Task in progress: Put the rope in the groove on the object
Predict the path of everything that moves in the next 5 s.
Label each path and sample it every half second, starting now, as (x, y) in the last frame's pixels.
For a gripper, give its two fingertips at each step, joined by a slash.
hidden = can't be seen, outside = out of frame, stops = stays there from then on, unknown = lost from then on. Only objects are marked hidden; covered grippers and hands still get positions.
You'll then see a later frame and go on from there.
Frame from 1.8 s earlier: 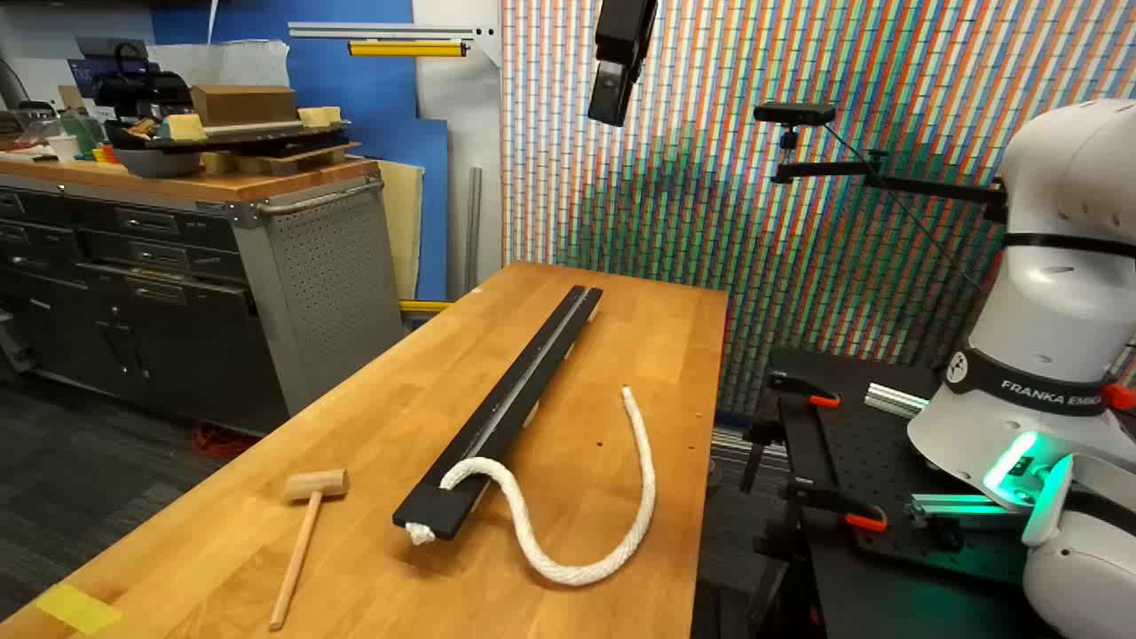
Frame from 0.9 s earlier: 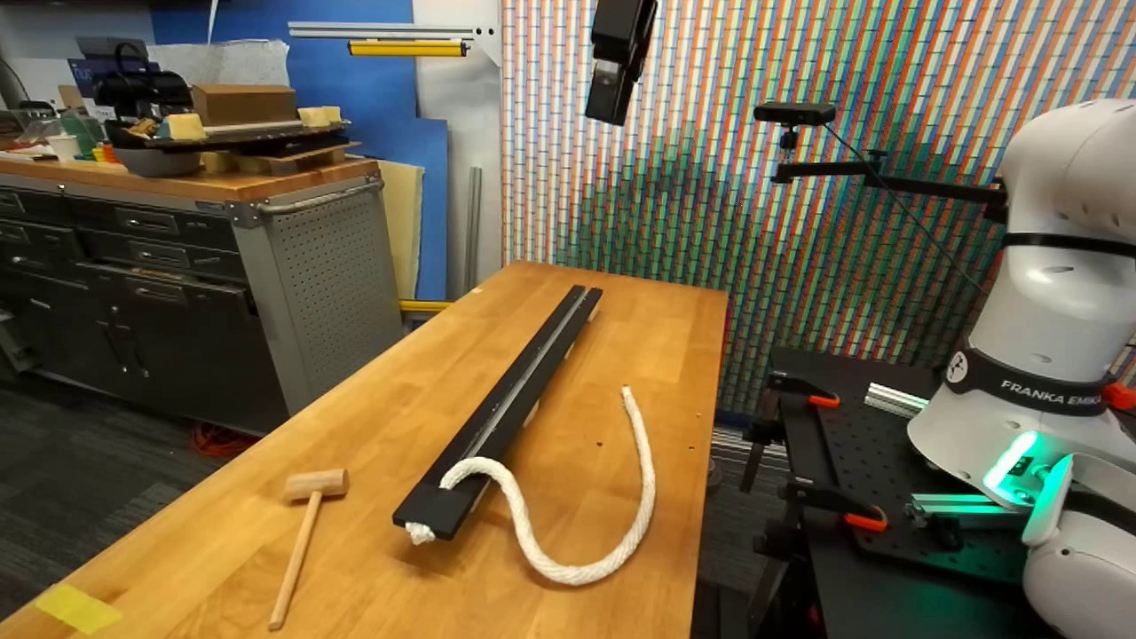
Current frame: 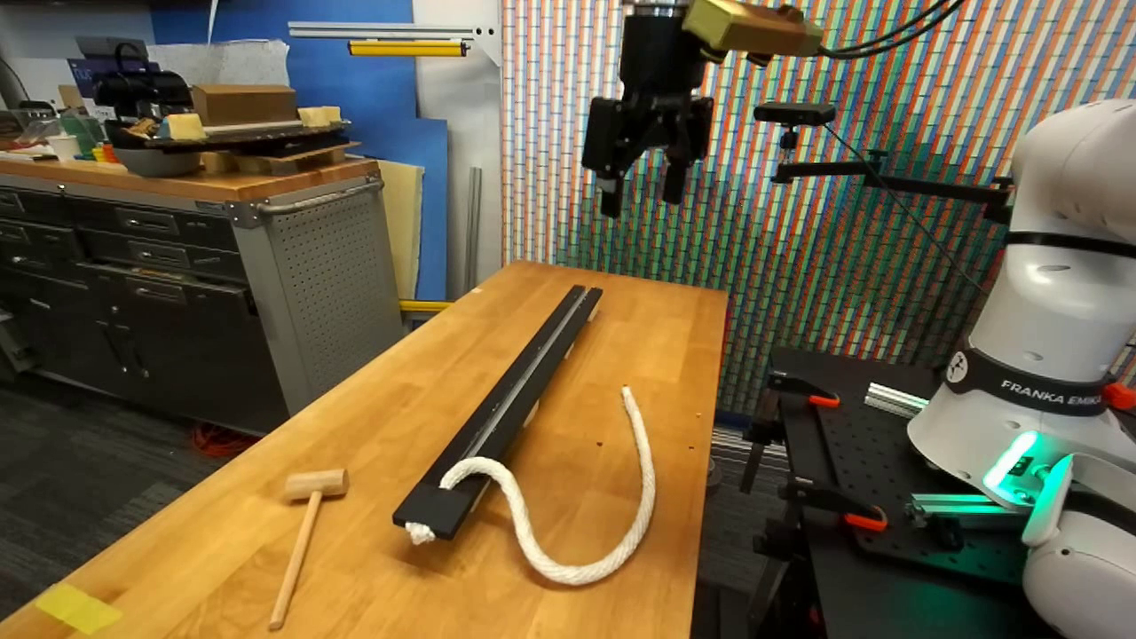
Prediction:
gripper: (668, 202)/(612, 215) (690, 233)/(626, 247) (687, 224)/(622, 237) (691, 272)/(629, 284) (685, 330)/(625, 337) (674, 366)/(616, 369) (662, 383)/(606, 383) (646, 392)/(592, 391) (657, 408)/(604, 412) (647, 417)/(614, 420) (630, 413)/(623, 414)

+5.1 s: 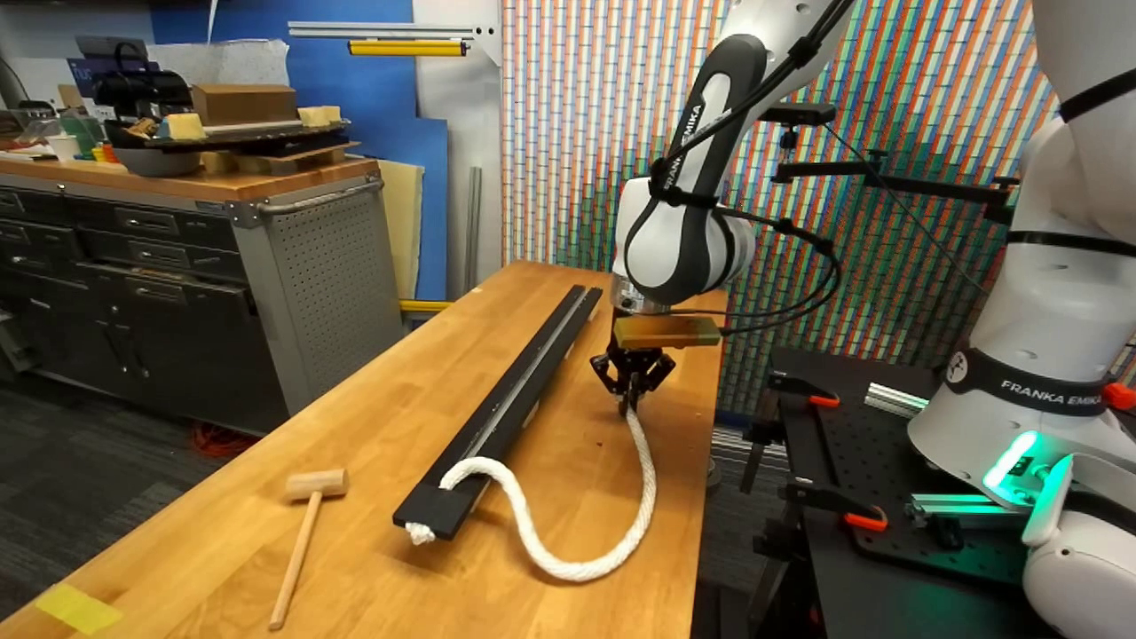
white rope: (563, 515) (563, 488) (563, 454) (559, 435) (558, 434) (551, 429) (531, 415) (517, 405) (511, 403) stops
gripper: (630, 413)/(624, 413) (632, 386)/(626, 386) (637, 328)/(631, 327) (642, 305)/(637, 305) (643, 308)/(638, 307) (637, 289)/(632, 289) (625, 267)/(620, 266) (608, 269)/(603, 268) (606, 270)/(601, 269) (608, 285)/(603, 284) (601, 288)/(596, 288)

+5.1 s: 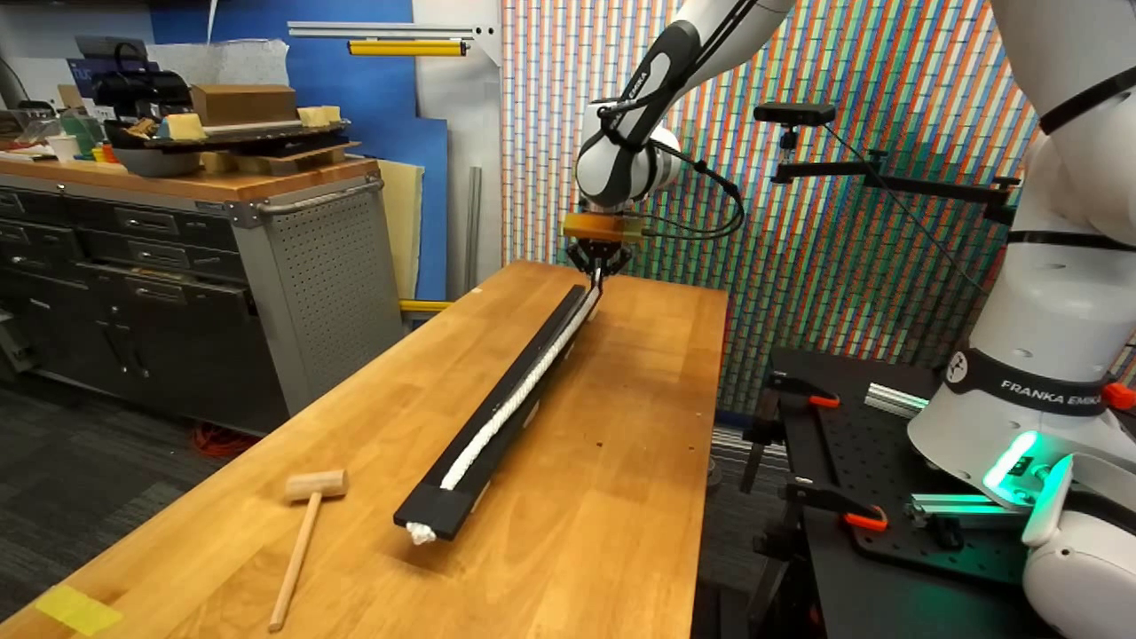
gripper: (599, 289)/(595, 289) (592, 293)/(587, 292) (589, 295)/(584, 294) (594, 296)/(590, 296) (590, 292)/(586, 292) (586, 290)/(582, 289) (589, 295)/(584, 295) (591, 296)/(579, 294) (603, 291)/(569, 287) (600, 278)/(560, 274) (607, 260)/(564, 262)

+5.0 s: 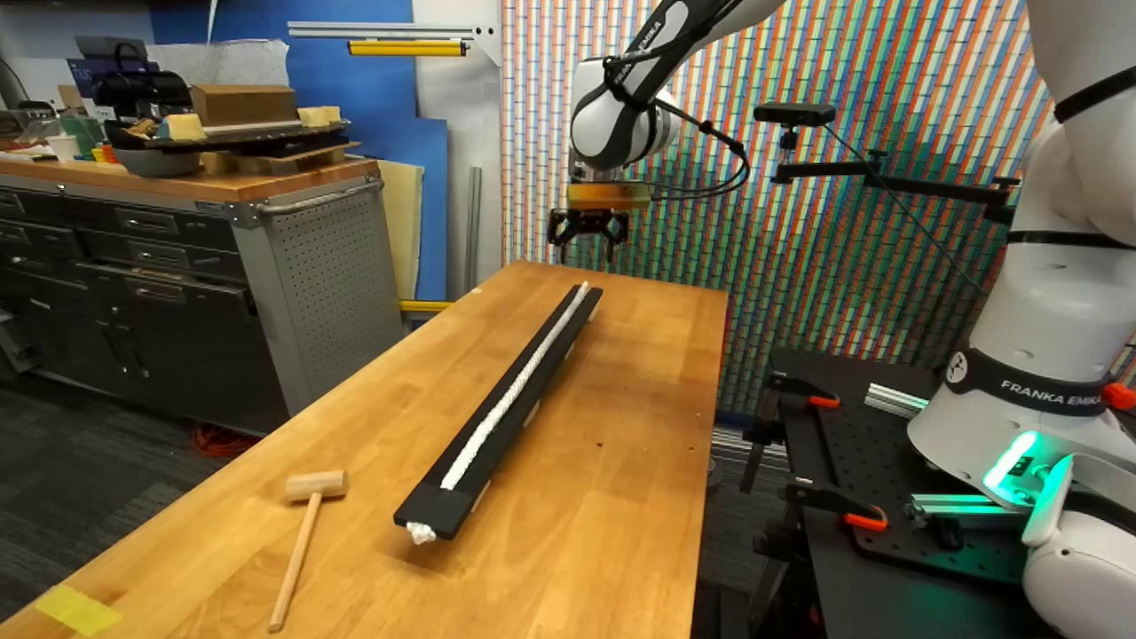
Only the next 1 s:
gripper: (607, 260)/(564, 262) (632, 240)/(591, 252) (656, 222)/(619, 241)

